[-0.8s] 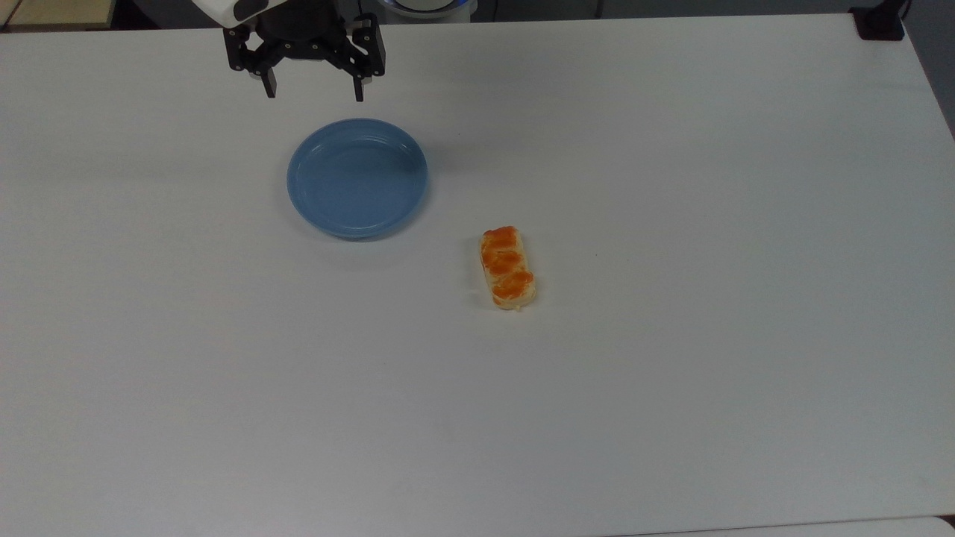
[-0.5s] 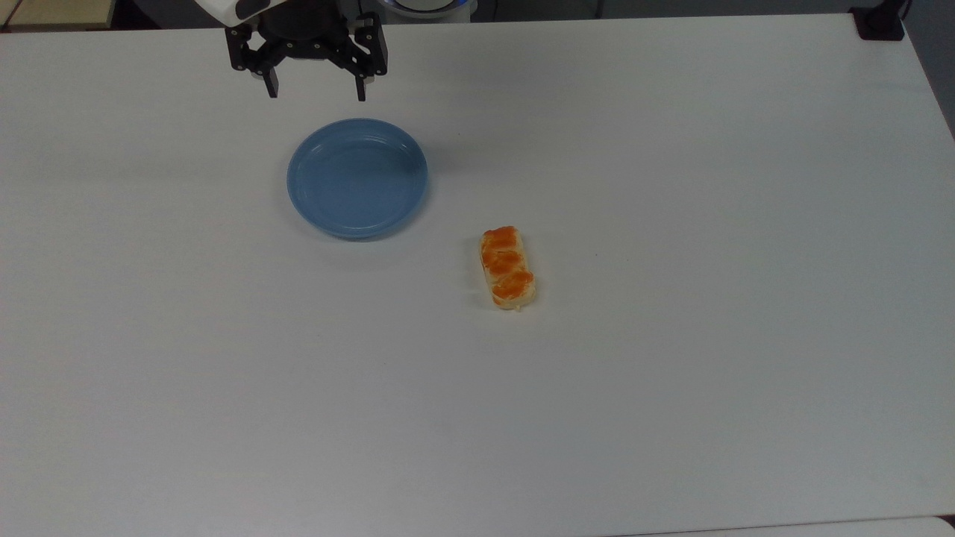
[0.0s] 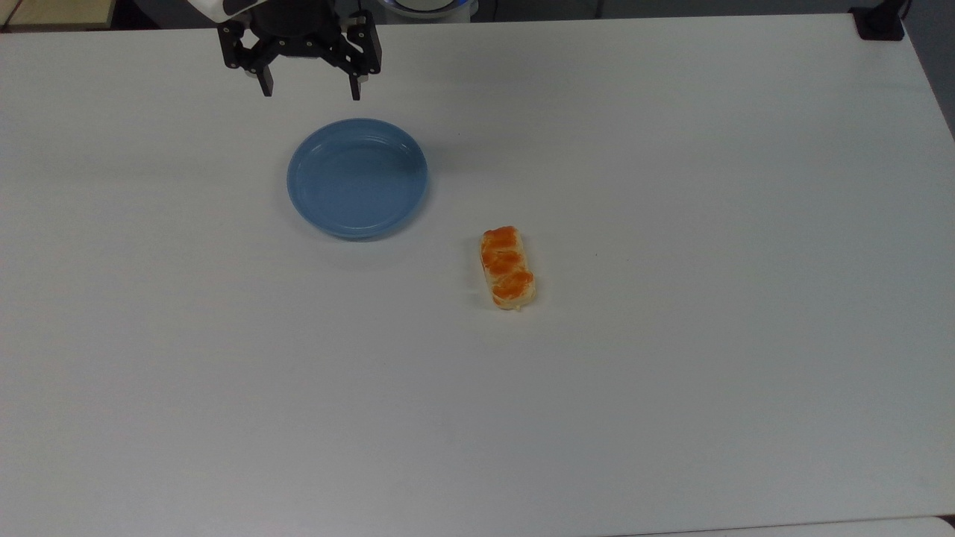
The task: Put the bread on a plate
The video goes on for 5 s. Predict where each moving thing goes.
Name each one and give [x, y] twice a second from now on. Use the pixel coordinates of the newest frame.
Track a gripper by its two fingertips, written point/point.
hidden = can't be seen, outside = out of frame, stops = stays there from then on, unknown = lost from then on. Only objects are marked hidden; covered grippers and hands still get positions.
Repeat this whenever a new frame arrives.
golden bread roll: [507, 268] [507, 268] [507, 268] [507, 268] [507, 268] [507, 268] [507, 268] [508, 253] [498, 230] [442, 177] [374, 160]
black two-finger gripper: [267, 95]/[357, 98] [264, 94]/[354, 97] [300, 135]/[388, 134] [360, 173]/[442, 165] [414, 212]/[488, 199] [450, 246]/[519, 232] [476, 270]/[543, 255] [483, 256]/[535, 243] [477, 232]/[518, 222] [420, 176]/[464, 168] [350, 157]/[396, 154]

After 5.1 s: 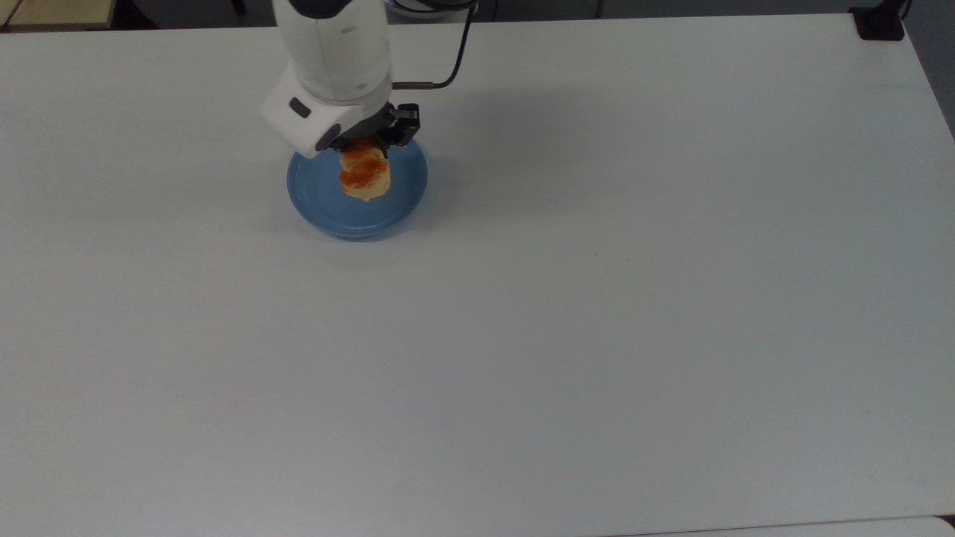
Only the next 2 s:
black two-finger gripper: [340, 157]/[386, 154] [330, 155]/[377, 151] [313, 155]/[385, 145] stops

